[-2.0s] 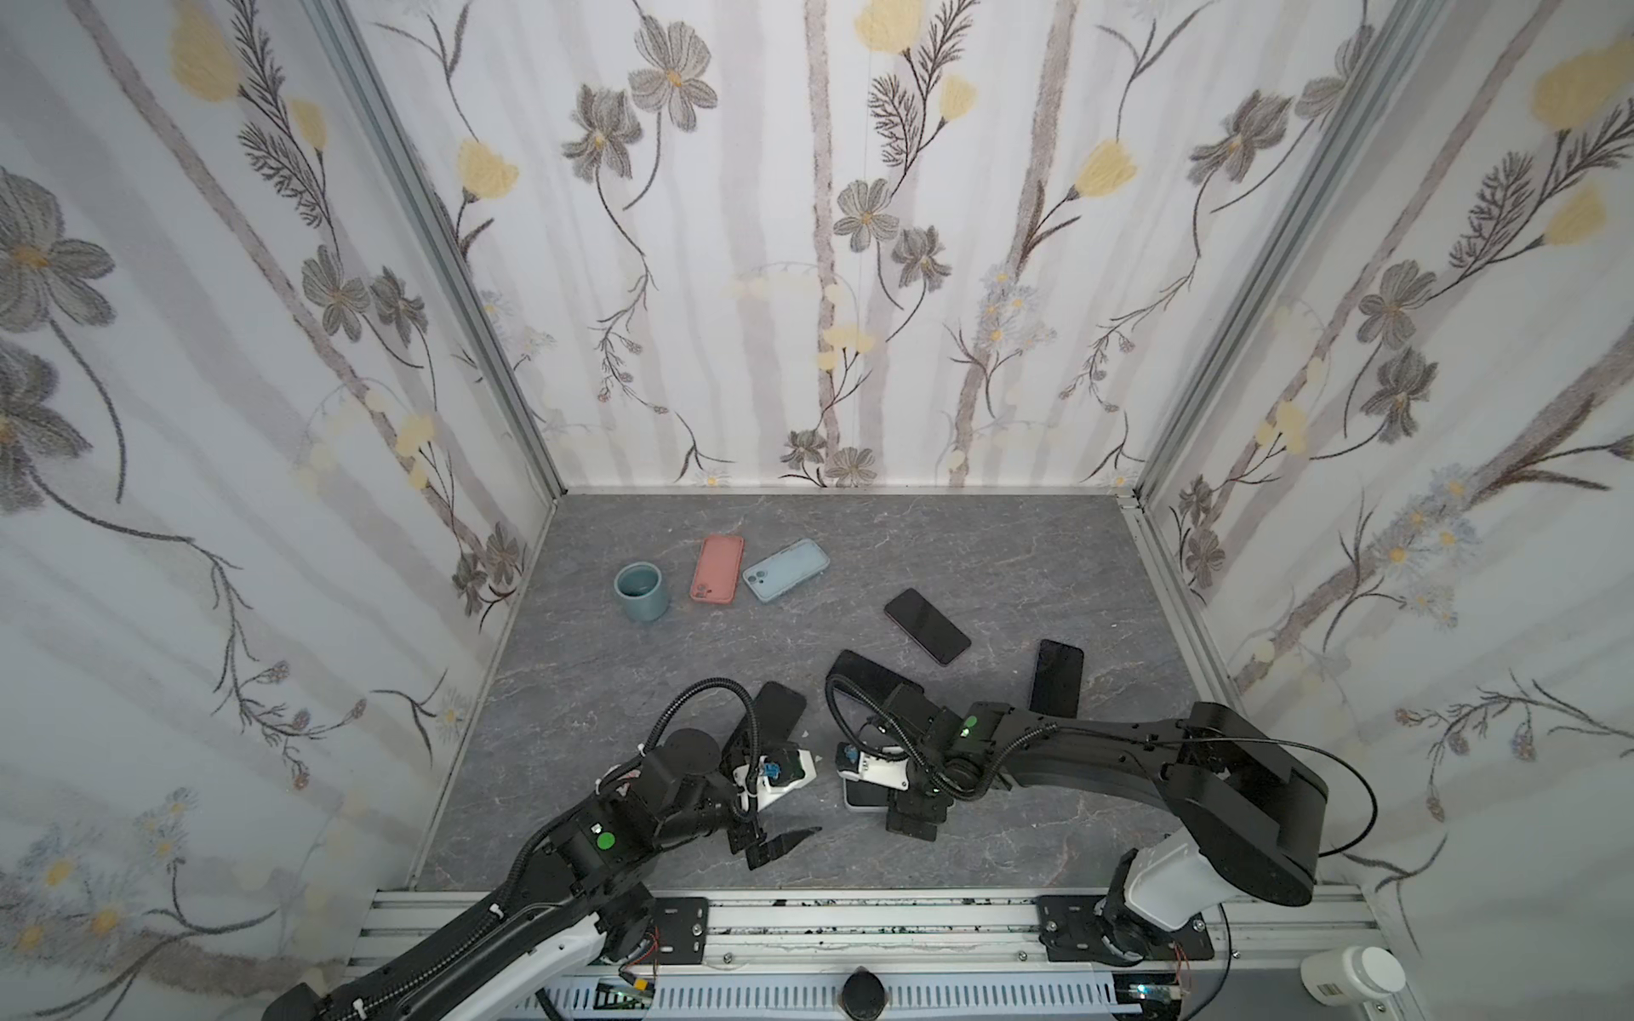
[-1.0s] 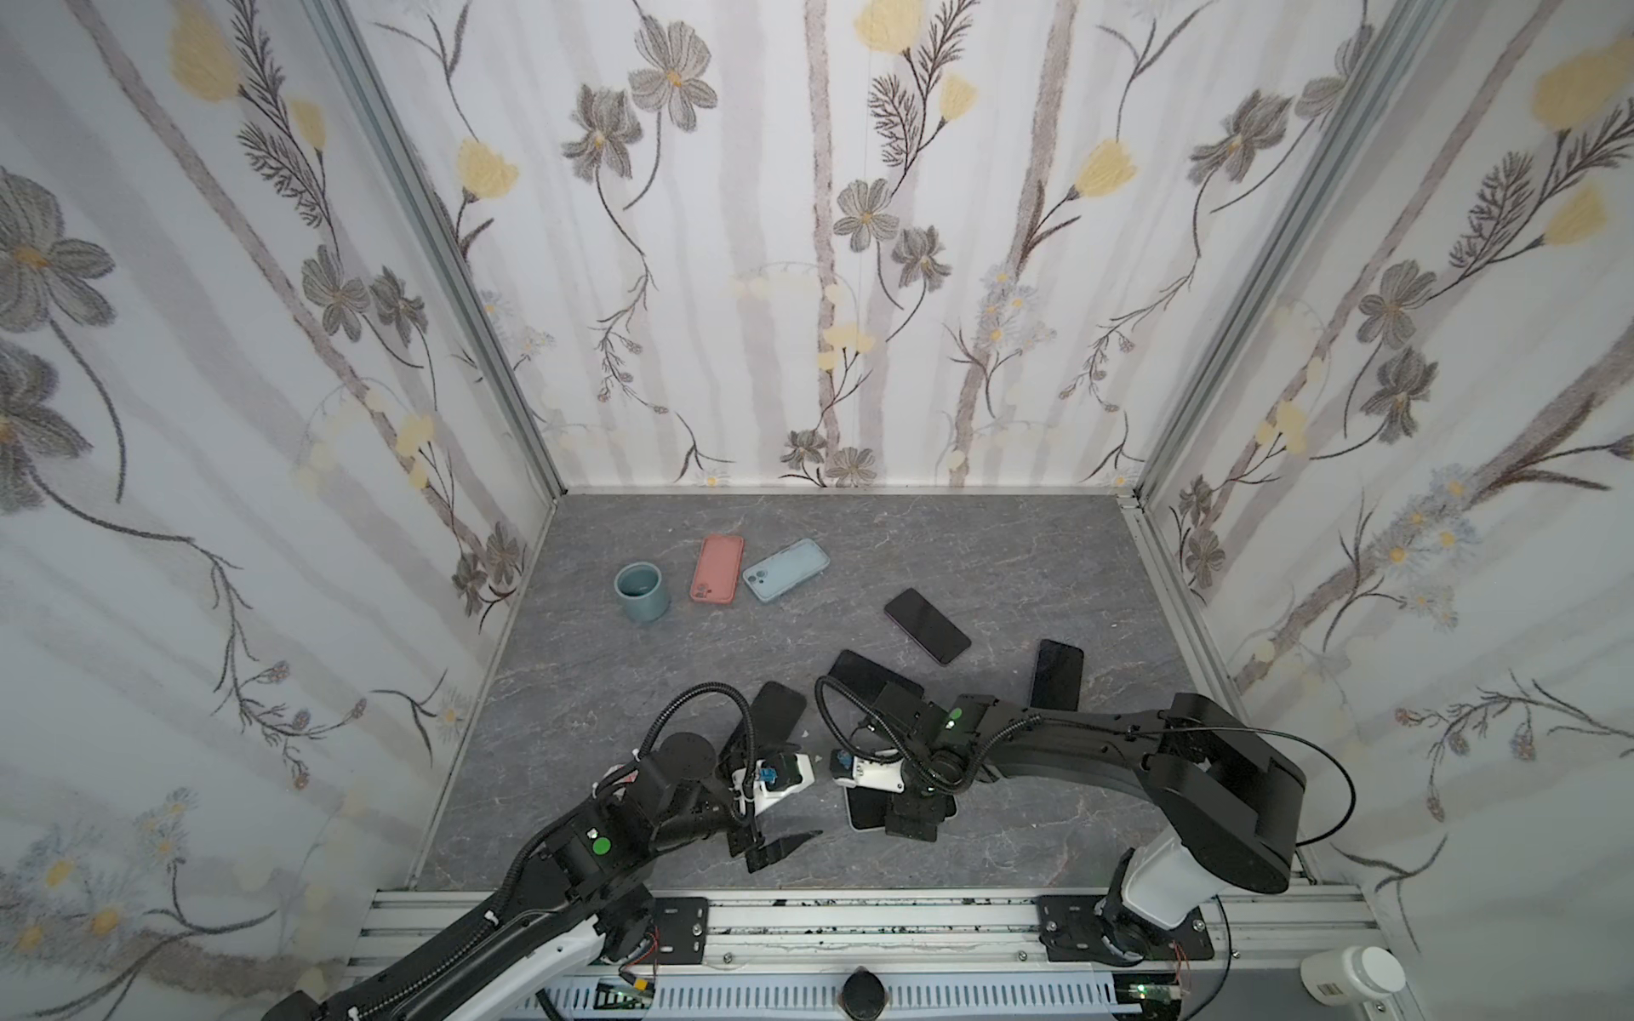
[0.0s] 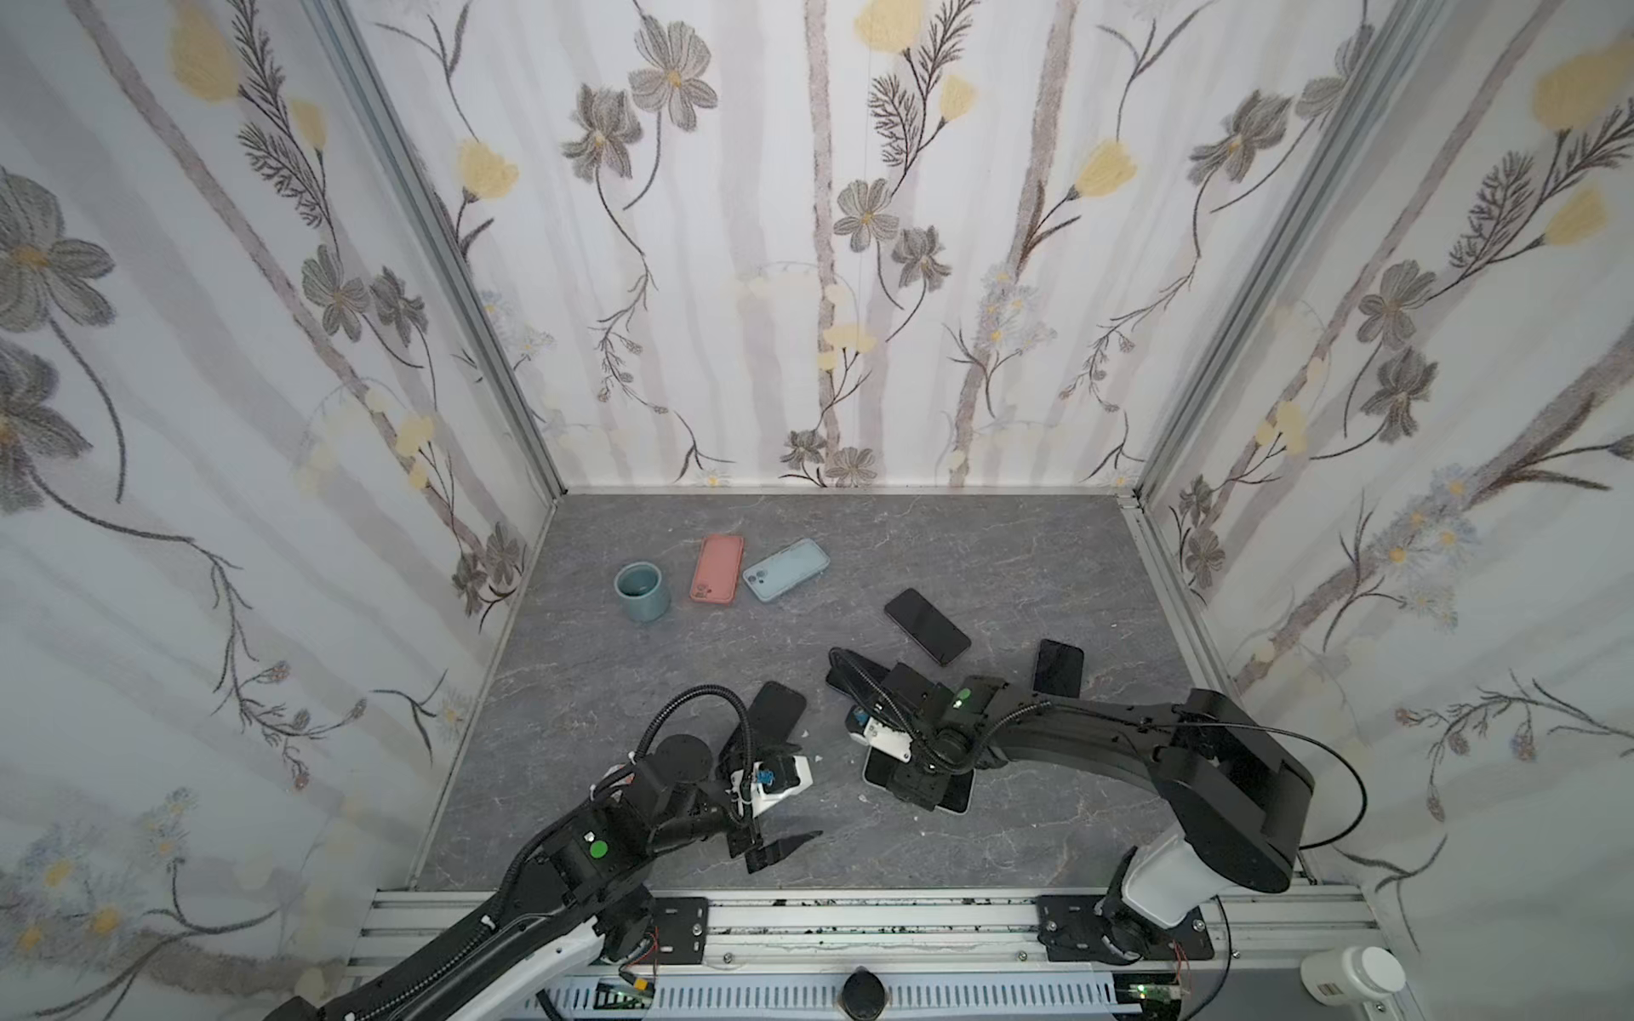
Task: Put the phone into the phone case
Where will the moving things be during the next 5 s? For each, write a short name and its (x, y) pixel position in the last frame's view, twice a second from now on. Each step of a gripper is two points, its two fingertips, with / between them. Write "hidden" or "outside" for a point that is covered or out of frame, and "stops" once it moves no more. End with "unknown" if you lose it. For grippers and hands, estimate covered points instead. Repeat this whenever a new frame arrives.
phone in a light-coloured case: (919, 779) (944, 701) (995, 615) (1015, 574) stops
robot's left gripper: (801, 754)/(819, 832) (814, 732)/(835, 807) (859, 655)/(892, 720) (880, 611)/(917, 665) (874, 600)/(917, 647) (865, 590)/(912, 635) (840, 573)/(896, 606) (768, 609)/(827, 612) (741, 688)/(795, 676) (734, 740)/(781, 716) (730, 738)/(777, 713)
robot's right gripper: (901, 793)/(918, 750) (918, 720)/(950, 691) (982, 606)/(1022, 599) (998, 555)/(1036, 554) (994, 564)/(1030, 565) (989, 559)/(1035, 560) (976, 533)/(1026, 531) (917, 545)/(965, 533) (871, 642)/(910, 613) (860, 692)/(890, 650) (867, 712)/(893, 664)

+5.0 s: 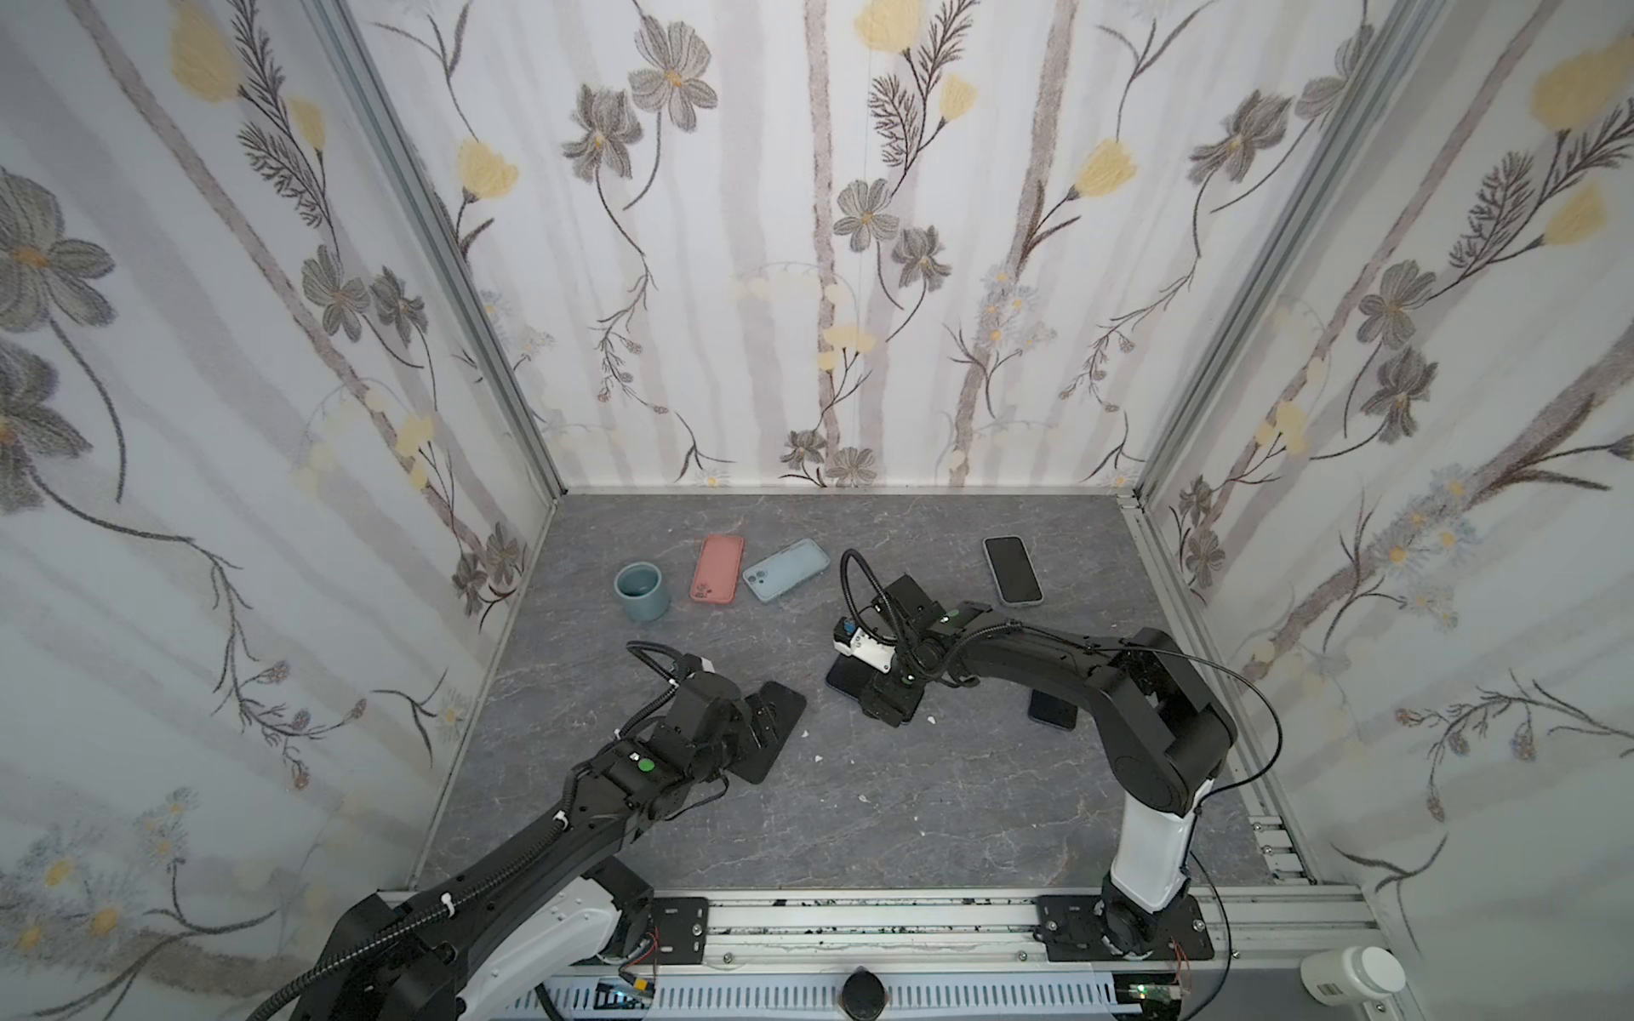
robot's left gripper: (730, 738)/(777, 713) (727, 733)/(775, 709) (727, 716)/(776, 694) (729, 697)/(779, 676) (734, 694)/(785, 675) (753, 687)/(803, 668) (771, 671)/(819, 652) (777, 665)/(825, 646) (799, 660)/(842, 642) (816, 658)/(845, 647) (849, 655)/(851, 655)

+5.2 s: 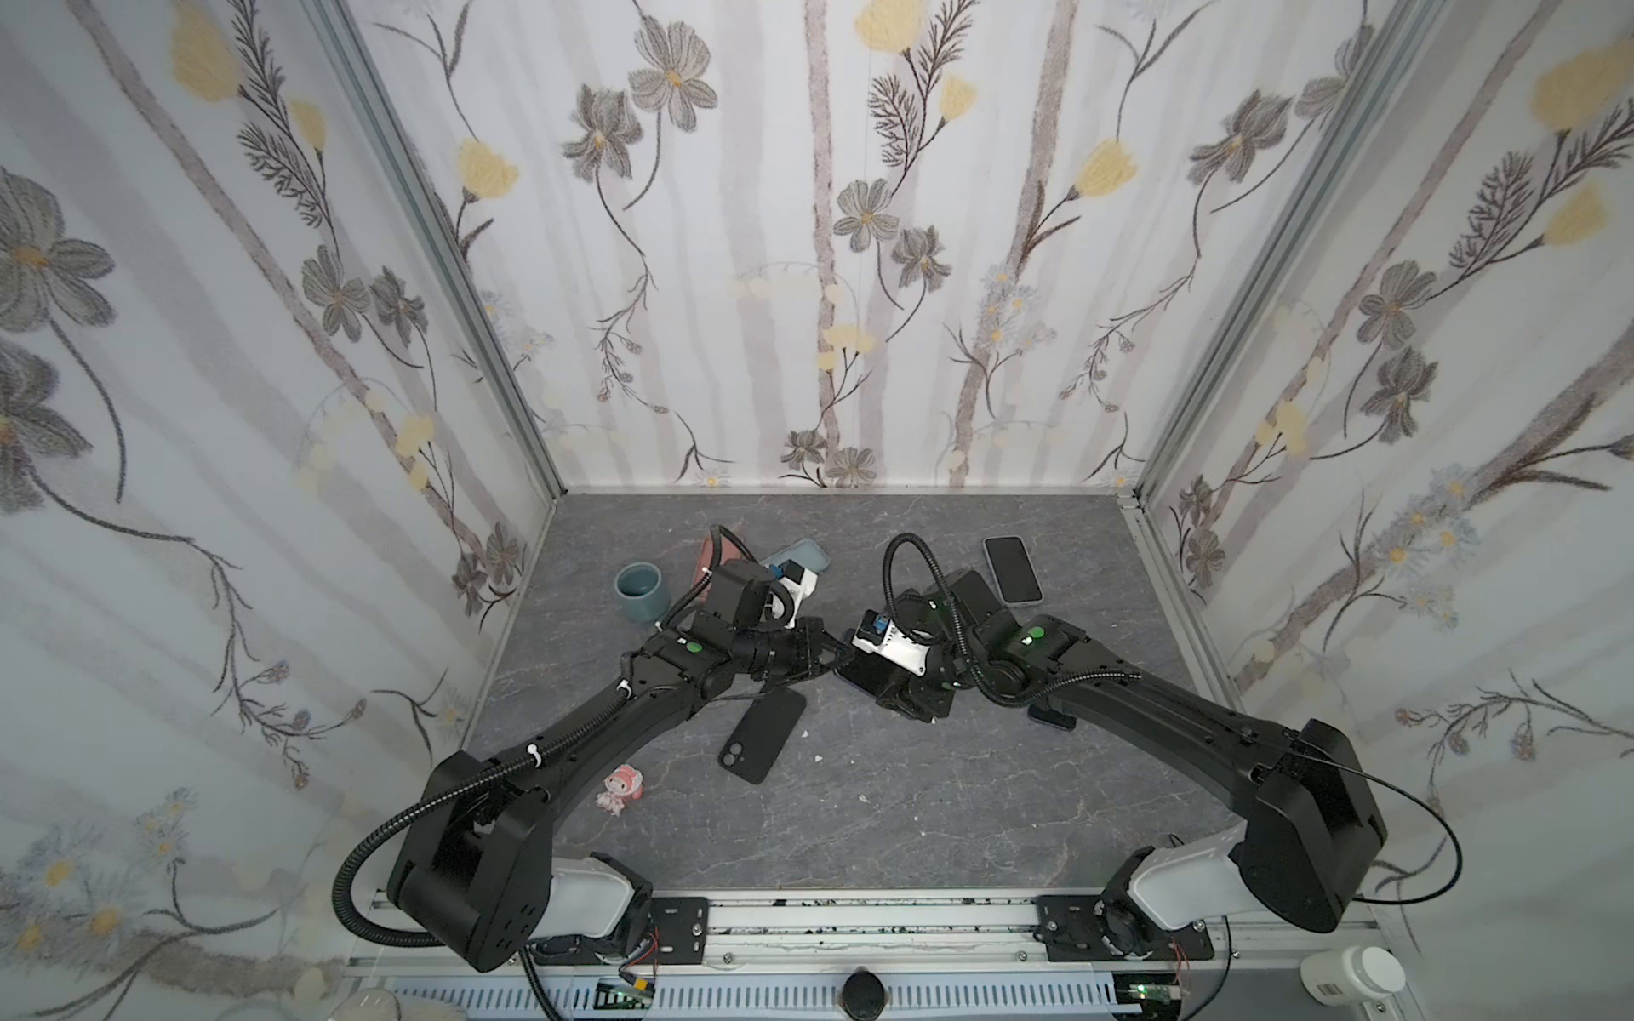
black phone with blue edge: (883, 674) (868, 630) (854, 558) (860, 531) (870, 537) (904, 498) (942, 484) (948, 490) (948, 497) stops
robot's left gripper: (850, 655)/(852, 654) (828, 620)/(831, 619) (800, 551)/(803, 551) (804, 538)/(805, 539) (807, 545)/(807, 547) (712, 540)/(753, 527) (714, 708)/(747, 678) (739, 737)/(771, 704) (750, 739)/(782, 707) (754, 736)/(784, 704) (766, 718)/(799, 688)
robot's right gripper: (880, 699)/(894, 657) (866, 645)/(901, 586) (919, 538)/(954, 507) (921, 537)/(923, 514) (929, 536)/(929, 534) (954, 496)/(954, 494) (983, 492)/(986, 491) (981, 497)/(984, 496) stops

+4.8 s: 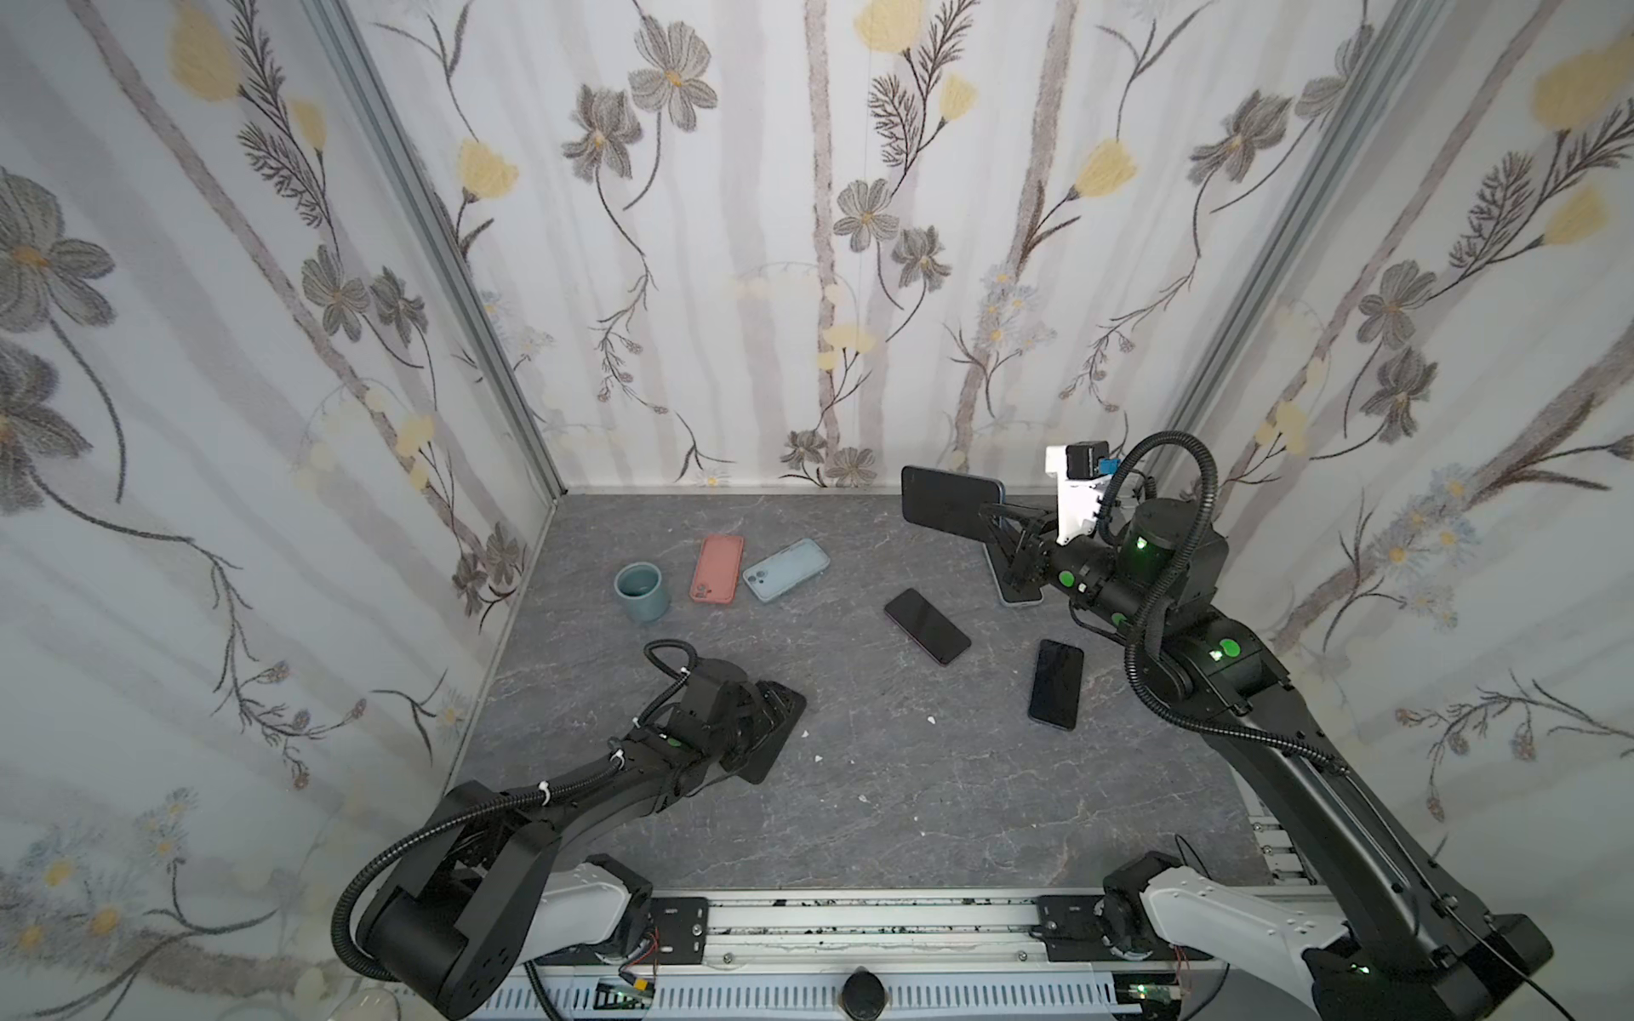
black phone with blue edge: (952, 503) (958, 503) (967, 506) (958, 515) (889, 628) (886, 687) (905, 703) (924, 705) stops
black phone case: (761, 730) (765, 728) (828, 700) (848, 709) (848, 707) (846, 707) (855, 709) (868, 712) (876, 716) (886, 723) (888, 725)
robot's left gripper: (760, 732)/(790, 700) (784, 694)/(820, 672) (866, 705)/(906, 700) (880, 694)/(921, 692) (765, 679)/(805, 664) (768, 694)/(805, 679) (798, 678)/(829, 668) (820, 711)/(851, 704) (826, 706)/(857, 697) (843, 721)/(873, 713) (832, 709)/(859, 701)
robot's right gripper: (984, 507)/(986, 506) (989, 508)/(992, 507) (1001, 511)/(1003, 510) (993, 515)/(996, 515) (914, 620)/(916, 620) (907, 696)/(909, 697) (923, 711)/(925, 713) (949, 705)/(951, 707) (944, 713)/(946, 715) stops

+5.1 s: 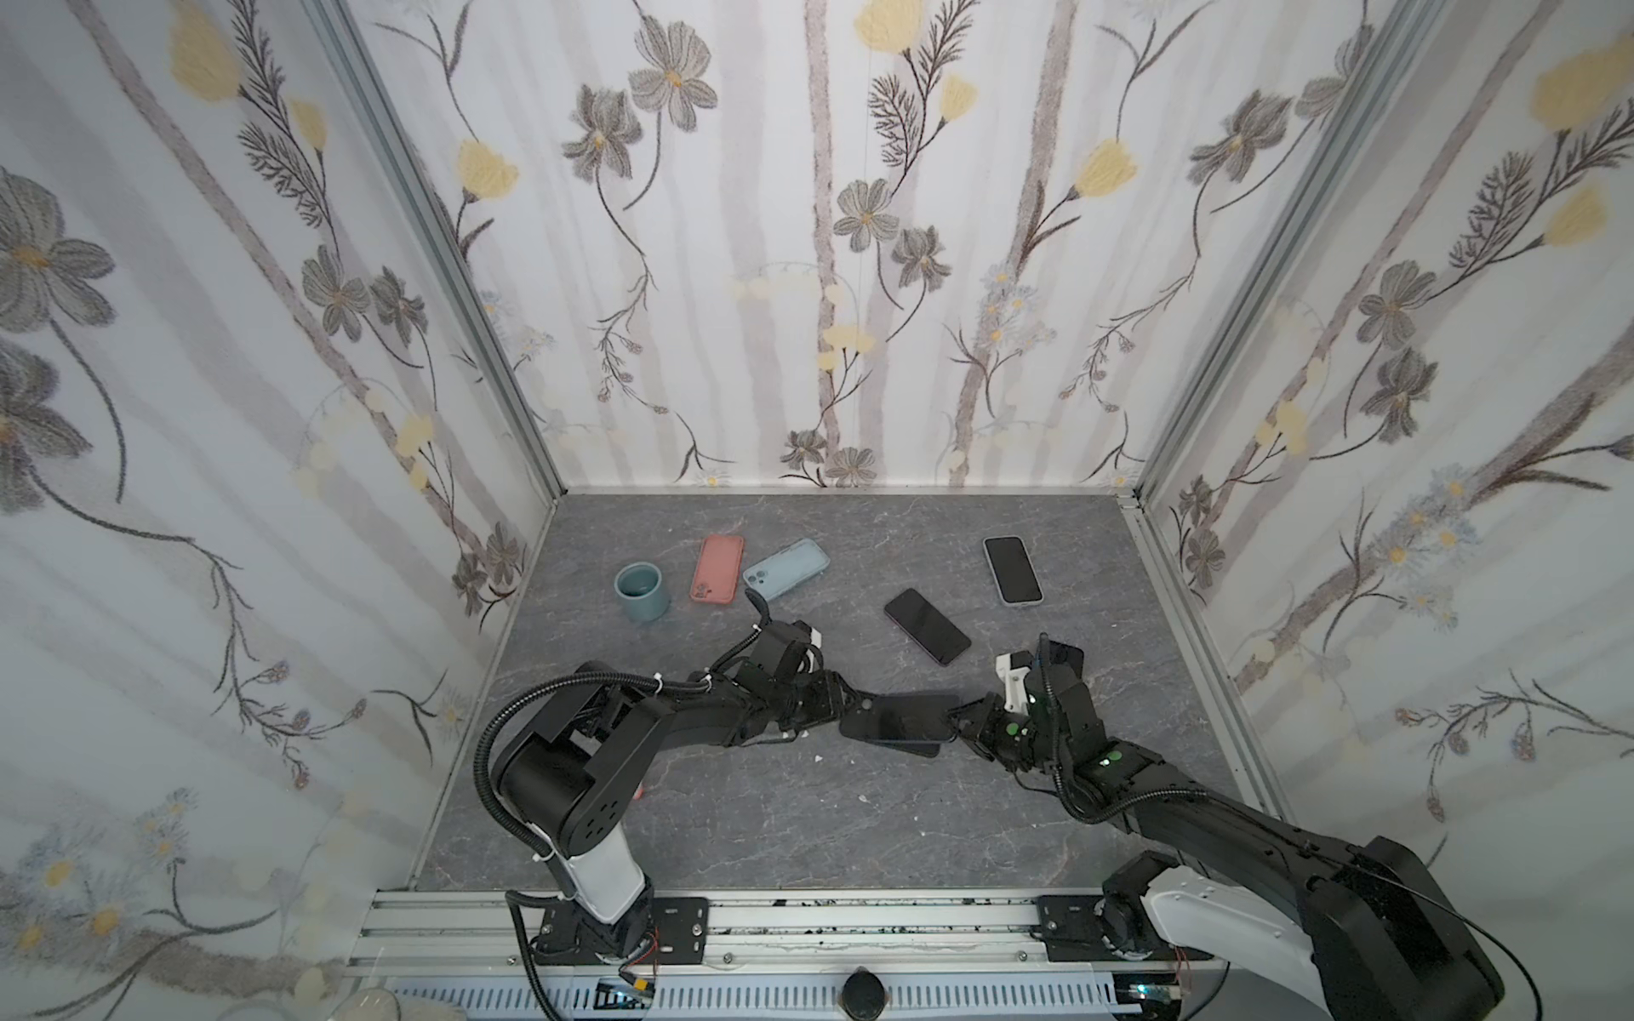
robot's left gripper: (835, 709)/(858, 702) (853, 723)/(874, 715) (856, 718)/(879, 709) (853, 720)/(875, 712) (850, 720)/(873, 712) (848, 720)/(864, 716) (858, 721)/(871, 719) (855, 728)/(868, 726) stops
robot's right gripper: (942, 719)/(944, 721) (936, 721)/(937, 723) (935, 724)/(936, 725) (943, 733)/(949, 738) (948, 731)/(966, 743) (967, 756)/(978, 763) (963, 760)/(967, 763) (955, 755)/(958, 757) (957, 756)/(963, 759) (958, 761)/(964, 764) (958, 745)/(968, 749)

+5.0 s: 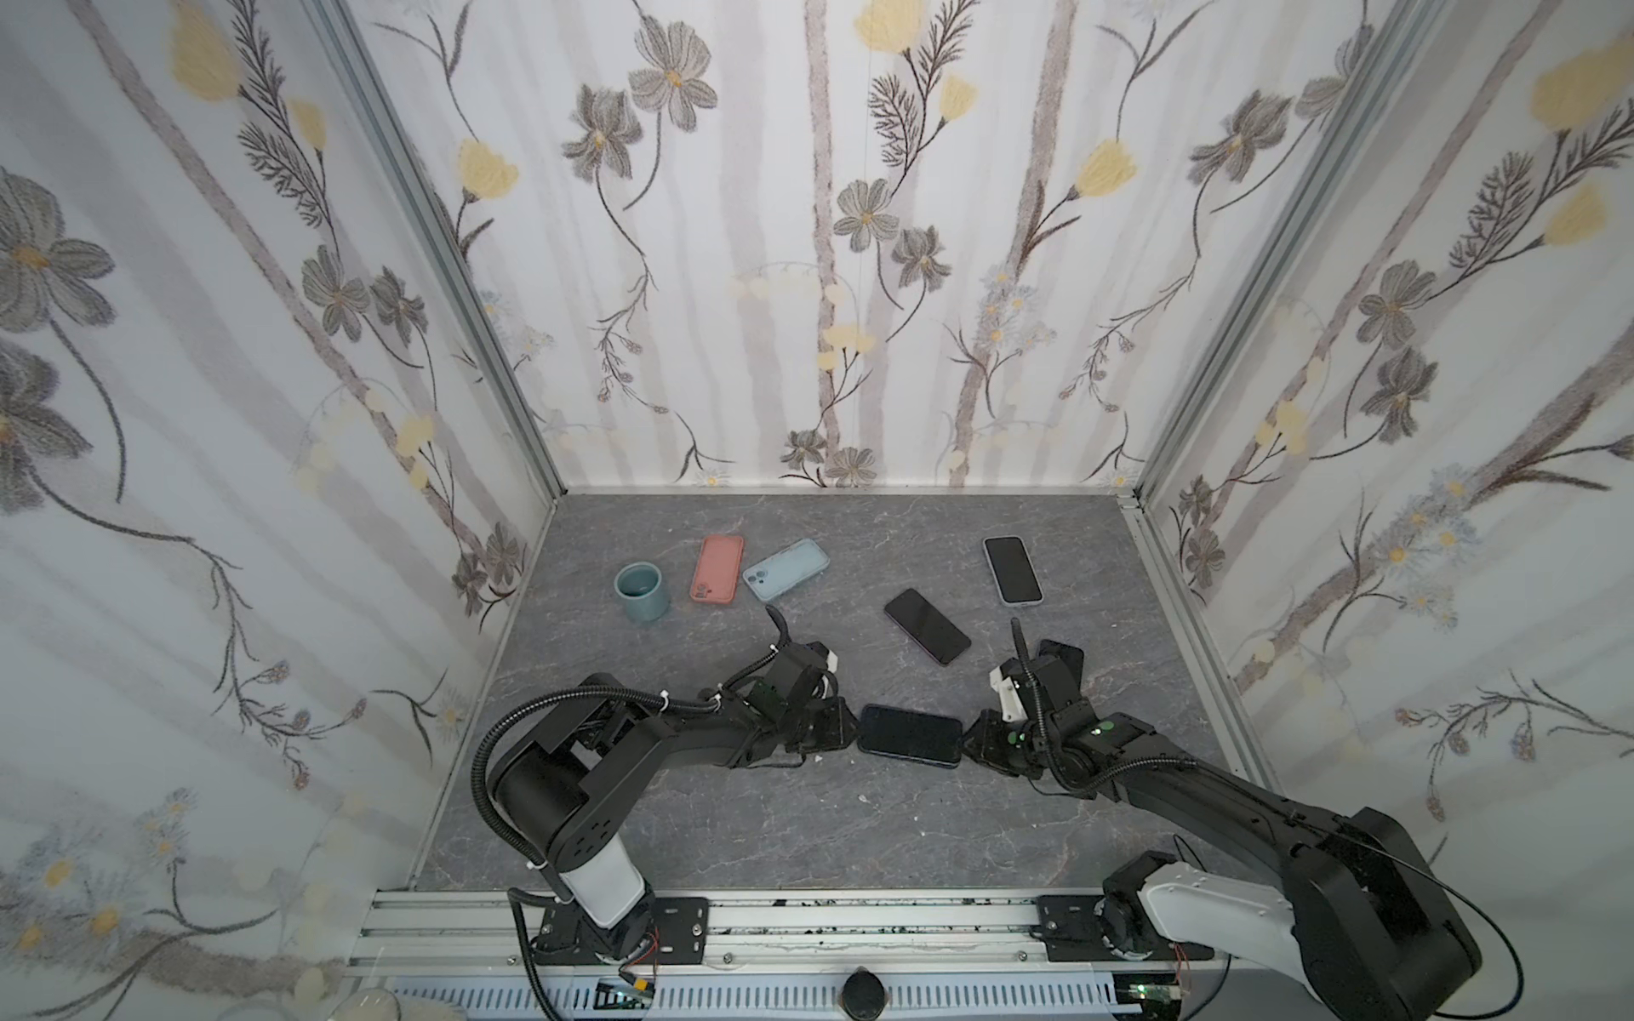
robot's right gripper: (958, 745)/(968, 749) (963, 752)/(970, 755) (955, 753)/(956, 754) (949, 750)/(950, 750) (944, 723)/(952, 724) (940, 723)/(950, 724) (930, 712)/(942, 713) (936, 693)/(954, 694) (950, 711)/(966, 712) (948, 722)/(957, 722) (949, 729)/(955, 729)

